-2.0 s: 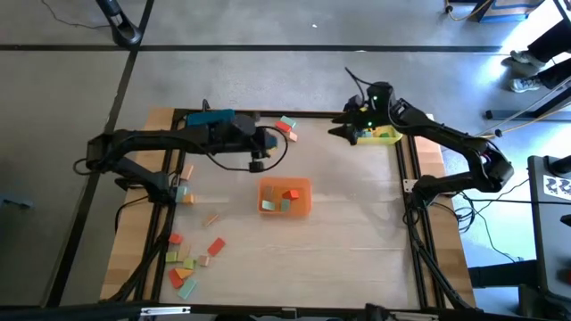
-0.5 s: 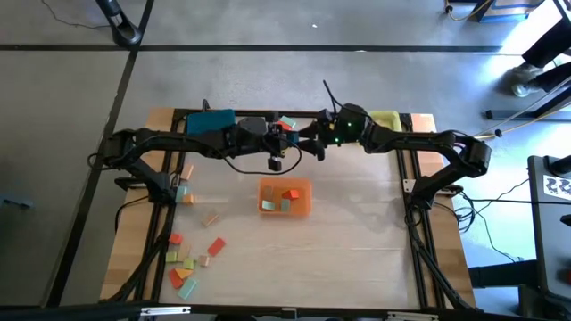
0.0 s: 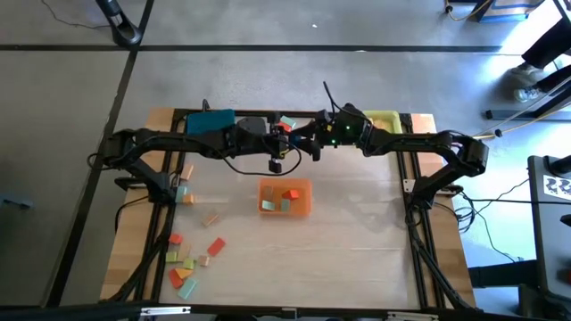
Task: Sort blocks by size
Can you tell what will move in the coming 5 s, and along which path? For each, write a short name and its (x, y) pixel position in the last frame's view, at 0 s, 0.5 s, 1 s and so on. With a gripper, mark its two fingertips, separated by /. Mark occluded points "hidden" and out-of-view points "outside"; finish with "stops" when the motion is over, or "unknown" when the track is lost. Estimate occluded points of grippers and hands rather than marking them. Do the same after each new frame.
small blue block: (294, 138) (294, 138) hidden hidden (360, 130) (360, 131) (360, 131) hidden hidden hidden hidden
robot's left gripper: (298, 136)/(298, 144) (297, 135)/(298, 145) (283, 132)/(284, 145) (275, 138)/(276, 150) (275, 140)/(276, 151) (277, 143)/(277, 155) (277, 143)/(277, 155) (269, 149)/(269, 161) (241, 174)/(242, 185) (206, 184)/(209, 194) (193, 194)/(197, 204)
robot's right gripper: (288, 140)/(291, 131) (289, 139)/(290, 133) (304, 126)/(306, 121) (348, 119)/(353, 115) (378, 119)/(385, 116) (377, 120)/(384, 117) (371, 119)/(385, 113) (339, 126)/(351, 116) (322, 135)/(332, 124) stops

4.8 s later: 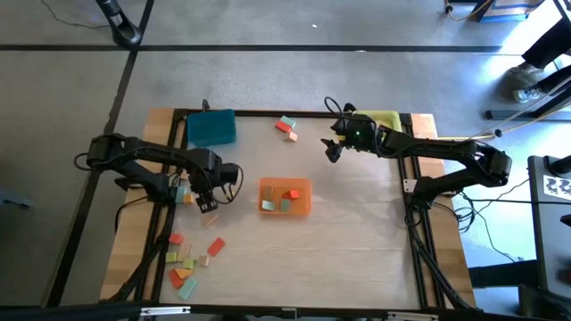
small orange cube: (188, 198) (188, 198) (188, 198) hidden hidden (266, 149) (279, 146) (278, 146) (277, 146) (277, 145) hidden
robot's left gripper: (198, 191)/(201, 201) (190, 191)/(193, 202) (184, 196)/(186, 206) (195, 194)/(196, 200) (236, 170)/(237, 176) (272, 144)/(272, 152) (282, 141)/(282, 149) (285, 142)/(285, 149) (287, 145)/(287, 152) (287, 141)/(287, 153) (259, 131)/(262, 144)
robot's right gripper: (322, 139)/(331, 128) (320, 138)/(330, 127) (320, 139)/(329, 128) (322, 143)/(331, 131) (314, 141)/(320, 128) (298, 148)/(299, 140) (285, 147)/(286, 141) (278, 144)/(281, 137) (278, 145)/(279, 140) (278, 142)/(280, 138) (302, 121)/(305, 117)

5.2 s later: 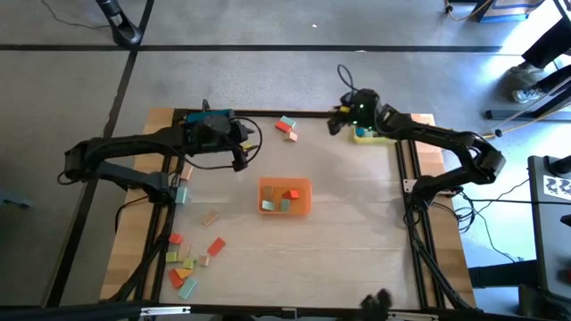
robot's left gripper: (254, 133)/(258, 146) (255, 133)/(259, 146) (255, 134)/(259, 147) (251, 149)/(253, 162) (247, 169)/(249, 182) (223, 197)/(228, 208) (211, 220)/(217, 231) (207, 213)/(214, 223) (208, 213)/(215, 223) (218, 214)/(221, 219) (226, 162)/(231, 167)
robot's right gripper: (328, 112)/(333, 109) (363, 113)/(370, 111) (356, 118)/(364, 115) (349, 115)/(363, 108) (319, 148)/(327, 133) (312, 165)/(318, 148) (306, 178)/(311, 160) (304, 185)/(308, 167) stops

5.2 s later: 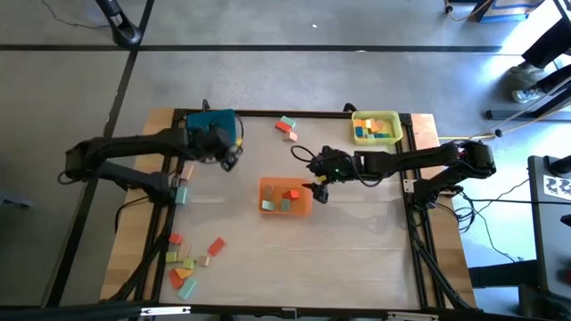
plain wooden block: (187, 171) (187, 171) (187, 171) (187, 171) (187, 171) (187, 171) hidden hidden hidden hidden (201, 171)
robot's left gripper: (222, 143)/(227, 148) (216, 118)/(221, 121) (213, 119)/(218, 122) (213, 128)/(222, 133) (207, 144)/(216, 152) (190, 164)/(197, 172) (186, 172)/(187, 173) (187, 176)/(187, 176) (191, 178)/(191, 178) (185, 191)/(185, 191) (180, 194)/(180, 194)

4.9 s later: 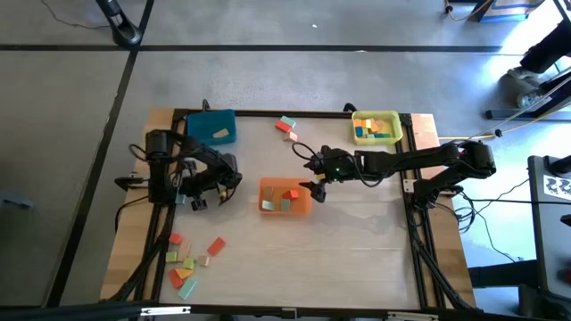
long teal block: (181, 195) (197, 197) (206, 198) (207, 197) (207, 197) (207, 197) hidden hidden hidden hidden hidden
robot's left gripper: (179, 193)/(179, 193) (194, 193)/(194, 193) (203, 190)/(204, 190) (214, 187)/(215, 187) (204, 182)/(215, 188) (203, 190)/(216, 194) (205, 195)/(216, 198) (215, 191)/(220, 194) (229, 147)/(235, 150) (215, 117)/(221, 119) (210, 120)/(220, 123)
robot's right gripper: (299, 183)/(304, 167) (299, 183)/(304, 166) (299, 183)/(303, 166) (305, 168)/(309, 149) (308, 166)/(312, 148) (307, 167)/(310, 148) (307, 170)/(308, 150) (310, 171)/(311, 152) (312, 168)/(315, 150) stops

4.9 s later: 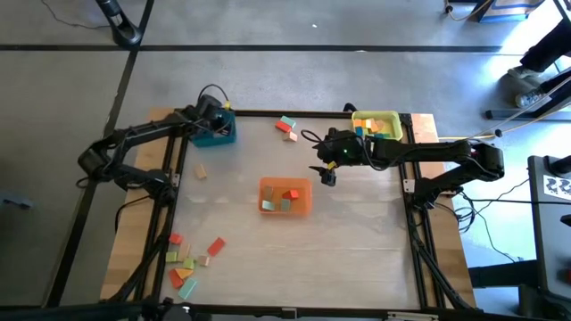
robot's left gripper: (211, 120)/(220, 122) (211, 128)/(222, 132) (200, 159)/(212, 161) (194, 166)/(206, 166) (199, 169)/(210, 169) (201, 169)/(209, 171) (209, 165)/(211, 166) (225, 129)/(227, 130) (216, 118)/(219, 119) (211, 120)/(219, 123) (224, 122)/(231, 126)
robot's right gripper: (309, 166)/(313, 148) (309, 166)/(313, 148) (309, 166)/(313, 148) (309, 167)/(312, 149) (307, 166)/(310, 148) (307, 166)/(310, 148) (307, 166)/(310, 148) (307, 166)/(310, 147) (307, 161)/(313, 143) (307, 161)/(312, 144) (297, 154)/(304, 139)

